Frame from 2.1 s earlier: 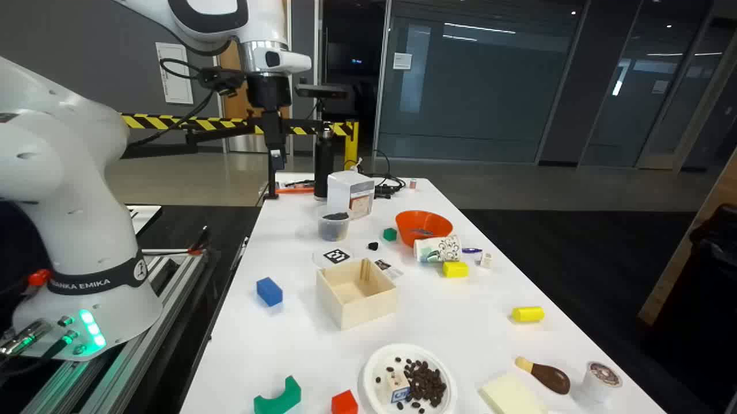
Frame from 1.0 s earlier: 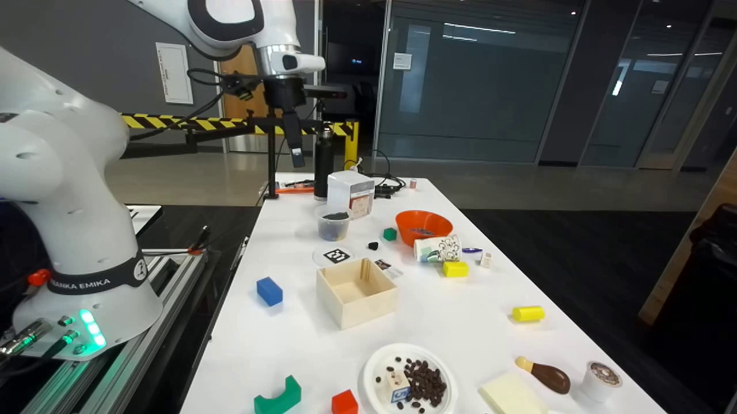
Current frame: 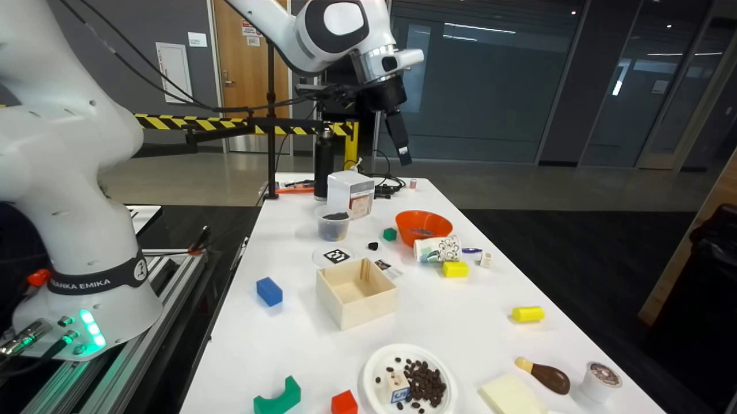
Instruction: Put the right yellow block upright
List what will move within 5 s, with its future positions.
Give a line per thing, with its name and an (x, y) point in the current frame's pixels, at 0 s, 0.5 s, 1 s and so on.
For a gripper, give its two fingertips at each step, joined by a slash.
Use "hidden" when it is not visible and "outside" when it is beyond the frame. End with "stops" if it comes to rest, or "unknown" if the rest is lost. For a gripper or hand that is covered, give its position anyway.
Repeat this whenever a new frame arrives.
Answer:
gripper: (408, 163)/(404, 156) (421, 167)/(418, 158) (437, 185)/(433, 173) (463, 204)/(455, 189) (494, 219)/(474, 208) (504, 225)/(481, 215) (503, 229)/(479, 219) (510, 245)/(486, 233) (515, 267)/(494, 250) (523, 286)/(504, 264) (529, 291)/(510, 268)

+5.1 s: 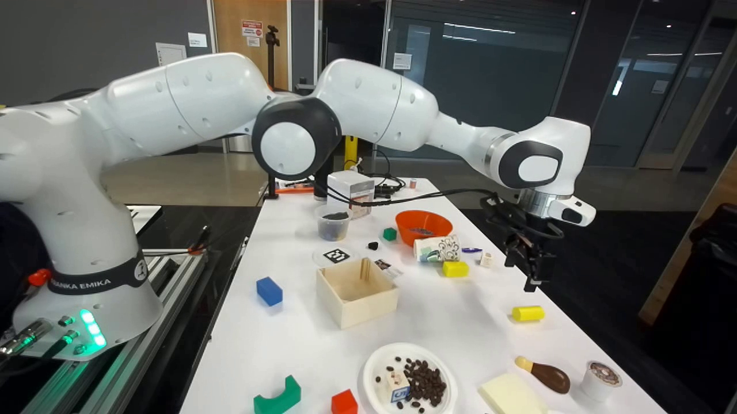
yellow cylinder block: (527, 314) (527, 314) (527, 314) (527, 314) (527, 314) (529, 312) (535, 304) (541, 295) (547, 285) (552, 271) (554, 258)
gripper: (529, 291)/(511, 268) (530, 292)/(512, 270) (539, 300)/(520, 277) (551, 306)/(530, 282) (556, 315)/(538, 296) (550, 326)/(535, 310) (543, 325)/(535, 316) (550, 312)/(542, 303) (566, 294)/(556, 286) (572, 281)/(559, 273) (573, 272)/(559, 264)

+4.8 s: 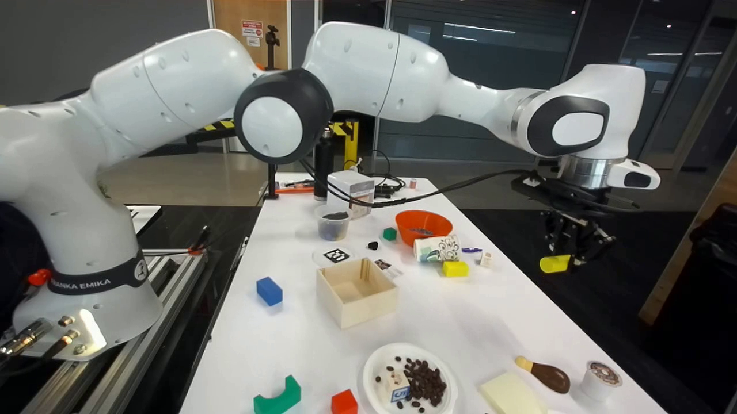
yellow cylinder block: (555, 263) (552, 250) (552, 243) (556, 245) (557, 245) (557, 245) (552, 251) (547, 254) (543, 261) (540, 263) (536, 259)
gripper: (572, 273)/(558, 265) (570, 267)/(556, 259) (570, 251)/(557, 241) (569, 254)/(556, 243) (569, 254)/(556, 243) (569, 254)/(557, 243) (566, 254)/(555, 244) (562, 259)/(551, 248) (546, 269)/(534, 257) (551, 270)/(538, 259) (541, 262)/(528, 252)

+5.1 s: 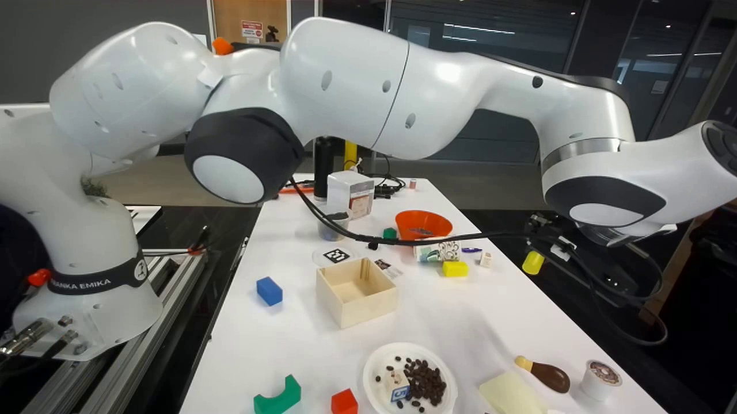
yellow cylinder block: (534, 260) (539, 242) (504, 222) (483, 218) (468, 219) (468, 223) hidden hidden hidden hidden hidden
gripper: (542, 263)/(528, 254) (546, 245)/(530, 237) (512, 224)/(497, 217) (476, 209)/(462, 201) (467, 214)/(454, 207) (475, 218)/(464, 212) (495, 224)/(483, 217) (509, 240)/(497, 233) (516, 254)/(504, 248) (516, 258)/(503, 253) (511, 262)/(499, 256)

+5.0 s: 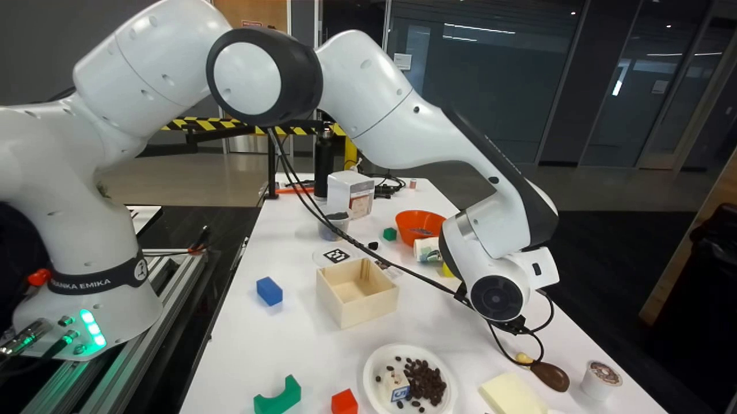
brown toy drumstick: (545, 373) (545, 368) (545, 366) (545, 366) (547, 369) (553, 371) (558, 368) (560, 368) (565, 371) (568, 374) (570, 377)
gripper: (511, 262)/(499, 256) (508, 259)/(496, 253) (510, 256)/(498, 250) (510, 257)/(498, 251) (508, 260)/(496, 253) (512, 254)/(501, 248) (509, 246)/(496, 241) (508, 246)/(495, 243) (511, 249)/(498, 245) (514, 253)/(501, 250) (514, 259)/(501, 256)

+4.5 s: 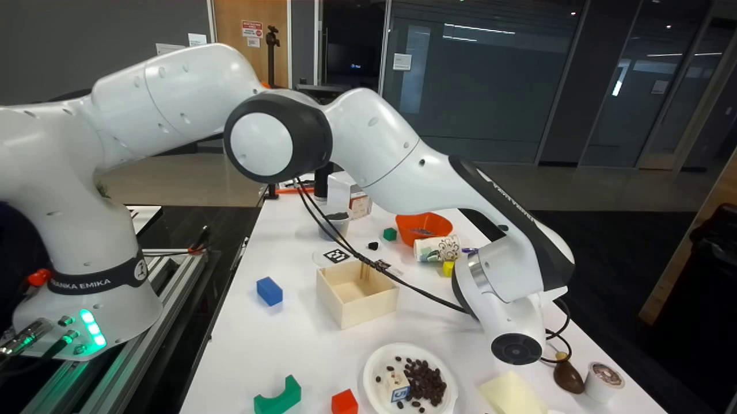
brown toy drumstick: (568, 374) (570, 377) (572, 381) (575, 384) (578, 387) stops
gripper: (514, 253)/(501, 250) (514, 260)/(501, 256) (512, 265)/(499, 262) (513, 269)/(500, 266) (521, 273)/(501, 268) (531, 278)/(495, 268) (531, 276)/(495, 266) (525, 258)/(488, 252) (527, 237)/(488, 236) (530, 207)/(489, 211) (528, 206)/(488, 210)

